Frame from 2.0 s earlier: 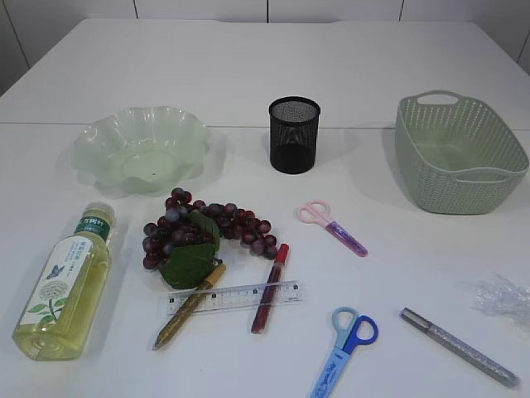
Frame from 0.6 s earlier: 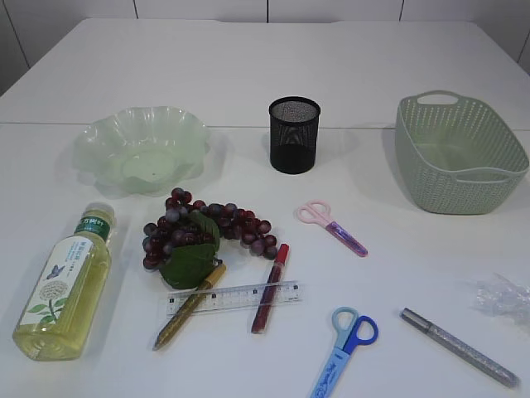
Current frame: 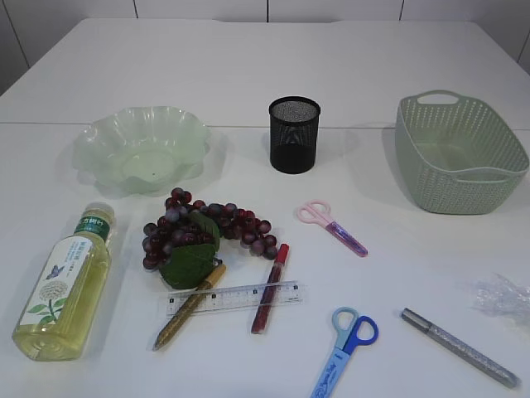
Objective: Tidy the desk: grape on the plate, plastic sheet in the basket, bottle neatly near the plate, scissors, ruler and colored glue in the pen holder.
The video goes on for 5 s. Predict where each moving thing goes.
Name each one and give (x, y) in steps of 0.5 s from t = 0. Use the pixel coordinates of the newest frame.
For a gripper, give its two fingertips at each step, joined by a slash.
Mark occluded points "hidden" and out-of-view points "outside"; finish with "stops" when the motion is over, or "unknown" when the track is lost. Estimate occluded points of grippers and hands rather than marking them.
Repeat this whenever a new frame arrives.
bunch of purple grapes: (201, 235) (201, 235) (201, 235) (201, 235) (201, 235) (201, 236) (200, 237) (199, 238) (201, 240) (204, 240) (210, 207)
gold glitter glue pen: (190, 307) (190, 307) (190, 307) (190, 307) (190, 307) (190, 307) (190, 307) (190, 307) (192, 309) (194, 312) (201, 316)
clear plastic ruler: (233, 298) (233, 298) (233, 298) (233, 298) (233, 298) (233, 298) (233, 298) (233, 298) (236, 301) (242, 304) (261, 312)
red glitter glue pen: (270, 289) (270, 289) (270, 289) (270, 289) (270, 289) (270, 289) (270, 289) (270, 289) (272, 289) (275, 290) (287, 293)
robot's left gripper: outside outside outside (84, 154)/(131, 162) (137, 192)/(180, 201) (153, 209)/(194, 216) (161, 212)/(200, 219) (165, 232)/(202, 239) (178, 236)/(190, 238) (187, 229)/(196, 232) (201, 194)/(209, 196)

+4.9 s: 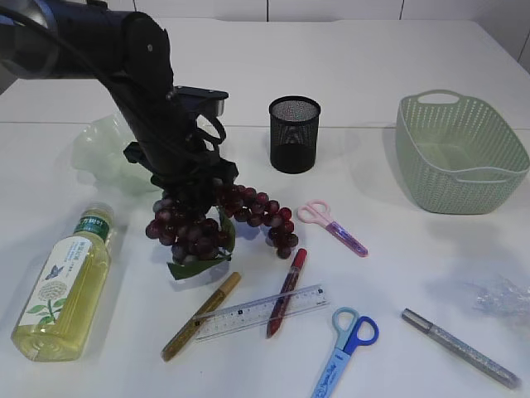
bunch of purple grapes: (212, 221) (202, 163) (185, 114) (135, 91) (124, 81) (134, 108) (129, 125) (146, 146) stops
robot's left gripper: (199, 205)/(207, 207) (203, 147)/(212, 149) (179, 92)/(189, 94) (127, 72)/(137, 72) (111, 56)/(120, 56) (117, 90)/(127, 90) (115, 107)/(126, 106) (110, 107)/(143, 104) (109, 111)/(142, 109) (72, 94)/(111, 94) (64, 57)/(105, 56)

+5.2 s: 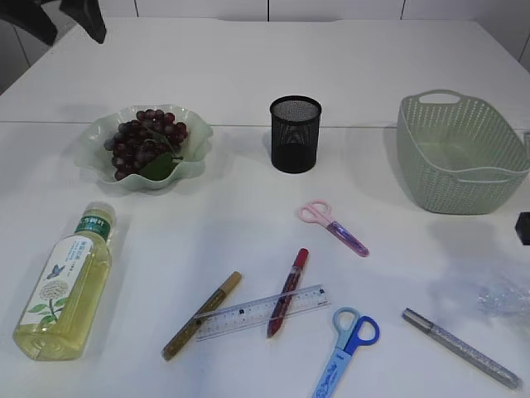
crumpled clear plastic sheet: (505, 298) (505, 298) (505, 298) (505, 298) (509, 301) (509, 307) (509, 295) (506, 220) (504, 145) (493, 109) (470, 124)
robot's left gripper: (58, 38)/(100, 35) (38, 2)/outside stops
robot's right gripper: outside (521, 294)/outside (505, 283)/outside (508, 288)/outside (505, 305)/outside (508, 307)/outside (522, 307)/(523, 307) outside (528, 185)/outside (495, 58)/(496, 58) (481, 79)/(482, 79)

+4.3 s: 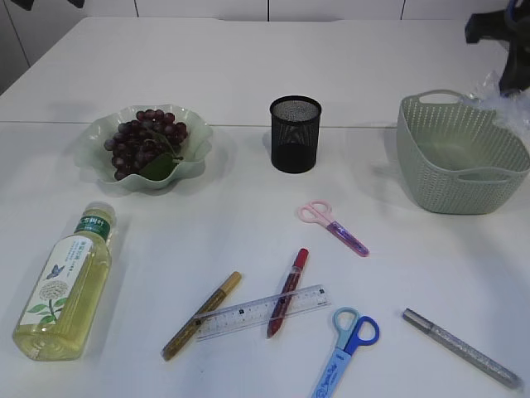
crumpled clear plastic sheet: (503, 103) (480, 117) (458, 132) (435, 148) stops
robot's left gripper: outside outside outside outside outside outside outside outside/(29, 72) (12, 171)/(63, 171) (30, 243)/(85, 242) (35, 254)/(91, 252)
robot's right gripper: (509, 96)/(511, 96) (474, 70)/(475, 70) (481, 90)/(483, 90) (463, 96)/(493, 97) (468, 56)/(500, 59) (489, 61)/(523, 66) (523, 111)/outside outside stops

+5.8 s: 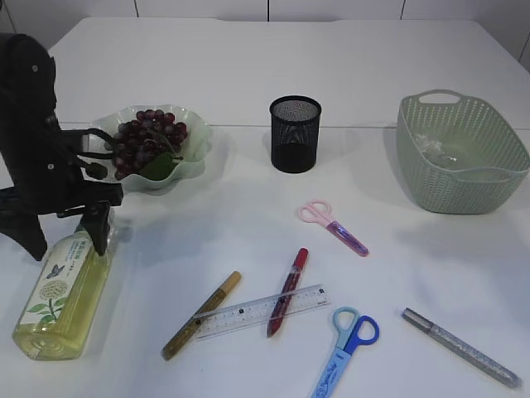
bottle of yellow tea: (66, 288) (68, 288) (68, 288) (68, 288) (67, 286) (64, 277) (54, 248) (44, 220) (44, 185) (59, 127) (54, 125)
robot's left gripper: (43, 254)/(96, 250) (52, 273)/(105, 266) (53, 275)/(105, 268) (55, 278)/(105, 272) (61, 276)/(97, 272) (61, 275)/(98, 273) (57, 256)/(92, 256) (29, 224)/(67, 224) (24, 177)/(60, 179) (51, 128)/(84, 131) (42, 113)/(75, 115)

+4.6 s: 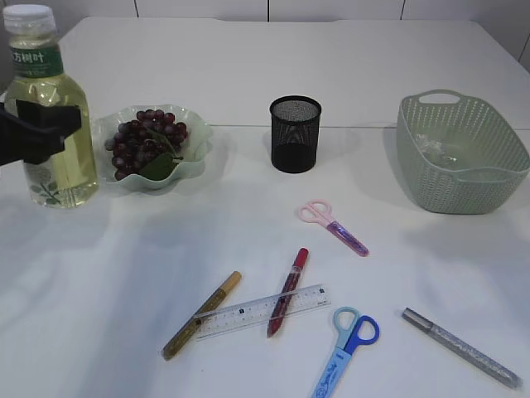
bottle of yellow tea: (50, 112) (56, 129) (75, 167) (90, 177) (97, 177) (100, 179) (100, 178) (103, 177) stops
robot's left gripper: (41, 114)/(74, 117) (45, 127)/(76, 129) (68, 169)/(97, 170) (83, 171)/(111, 172) (88, 173)/(115, 174) (89, 176)/(122, 179) (80, 163)/(119, 166) (73, 145)/(115, 148) (68, 128)/(110, 131) (44, 102)/(91, 105) outside/(35, 95)

